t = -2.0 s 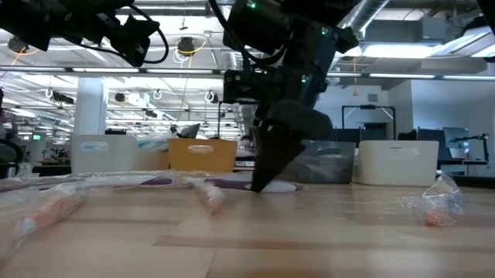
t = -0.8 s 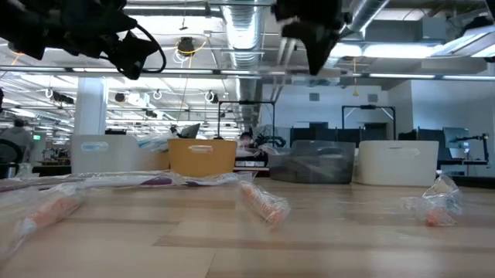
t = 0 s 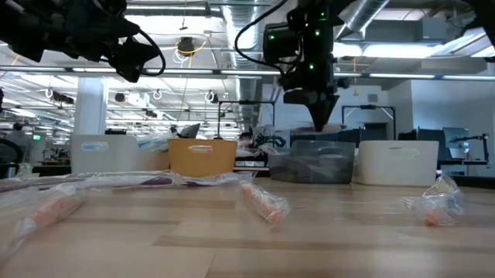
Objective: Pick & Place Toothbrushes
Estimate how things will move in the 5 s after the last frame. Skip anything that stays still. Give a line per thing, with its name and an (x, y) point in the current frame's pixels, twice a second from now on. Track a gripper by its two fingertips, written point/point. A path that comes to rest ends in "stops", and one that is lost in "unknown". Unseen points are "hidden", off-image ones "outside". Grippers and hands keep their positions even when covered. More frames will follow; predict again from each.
wrapped purple toothbrush: (309, 130) (308, 144) (316, 153) stops
wrapped purple toothbrush: (203, 181) (203, 181) (203, 181) (203, 181) (203, 181) (203, 181) (203, 181) (203, 181) (203, 181) (201, 182) (225, 172)
robot's left gripper: (158, 52)/(138, 32) (158, 49)/(139, 29) (159, 48)/(139, 28) (159, 47)/(139, 27) (153, 34)/(131, 10) outside outside stops
robot's right gripper: (318, 129)/(319, 128) (318, 143)/(319, 143) (316, 145)/(319, 143) (310, 135)/(319, 131) (243, 90)/(245, 94) (194, 87)/(195, 89) (174, 154)/(175, 149) (177, 192)/(174, 182) (186, 194)/(186, 191) (190, 195)/(190, 195) (203, 182)/(203, 182)

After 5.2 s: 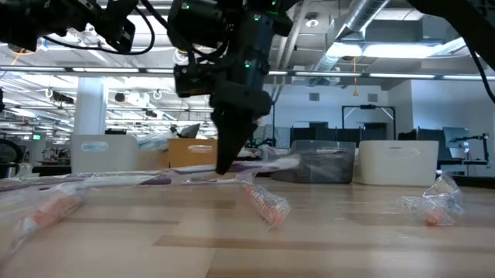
wrapped purple toothbrush: (235, 168) (285, 116) (308, 85) (302, 107) (316, 134) (316, 152) stops
robot's left gripper: outside outside (149, 4)/outside stops
robot's right gripper: (218, 170)/(218, 170) (272, 119)/(272, 119) (298, 77)/(298, 77) (298, 110)/(299, 110) (298, 131)/(299, 132) (299, 162)/(299, 162) (289, 153)/(299, 153) (307, 124)/(315, 124) (342, 74)/(340, 86) (449, 64)/(421, 77) (480, 135)/(443, 137)

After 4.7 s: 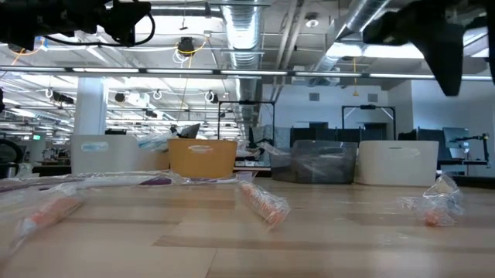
wrapped orange toothbrush: (435, 205) (435, 205) (435, 205) (435, 205) (439, 205) (438, 205) (428, 201) (428, 176) (356, 73) (278, 14) (250, 25)
robot's left gripper: (149, 6)/outside (149, 6)/outside (149, 6)/outside (149, 6)/outside (149, 6)/outside (149, 6)/outside (149, 6)/outside (151, 21)/(126, 7) (178, 15)/(156, 3) outside outside
robot's right gripper: outside/(454, 95) (459, 153)/(429, 153) (452, 171)/(423, 169) (468, 171)/(433, 169) (476, 214)/(439, 208) (463, 222)/(435, 216) (453, 222)/(448, 221) (459, 197)/(458, 197) (356, 70)/(356, 70) outside outside

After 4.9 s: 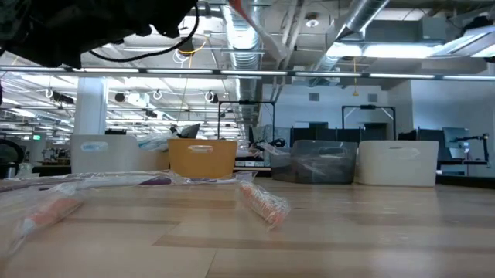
wrapped orange toothbrush: (251, 25) (246, 26) (241, 28) (231, 36) (225, 37) (229, 31) (227, 32) (225, 33) (224, 35) (210, 39) (204, 59)
robot's left gripper: outside outside outside outside outside outside outside outside outside (215, 15)/(215, 14) (220, 30)/(220, 30)
robot's right gripper: outside outside (220, 6)/(220, 6) (218, 10)/(218, 10) (211, 47)/(211, 47) outside (205, 4)/(208, 5) (210, 4)/(214, 4) outside outside outside

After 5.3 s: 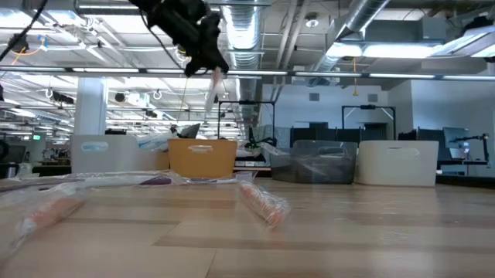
wrapped orange toothbrush: (214, 83) (203, 114) (201, 131) (201, 138) (201, 145) stops
robot's left gripper: (226, 69)/(226, 68) (220, 101)/(220, 100) (219, 121)/(219, 120) (215, 131)/(217, 129) (212, 133)/(216, 129) (185, 65)/(188, 58) (127, 45)/(122, 35) (96, 77)/(76, 71) (55, 129)/(25, 126) (60, 141)/(31, 139) (47, 133)/(19, 130)

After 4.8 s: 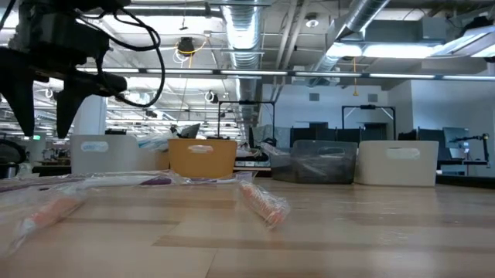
wrapped grey-green toothbrush: (29, 182) (29, 182) (29, 182) (29, 182) (29, 182) (26, 183) (63, 134) (111, 73) (153, 23) (169, 14) (186, 5)
robot's left gripper: (60, 138)/(32, 136) (36, 137)/(6, 134) (28, 162)/outside (34, 163)/(3, 162) (36, 163)/(6, 163) (26, 181)/outside (14, 184)/(10, 184) (73, 141)/(71, 141) outside outside outside

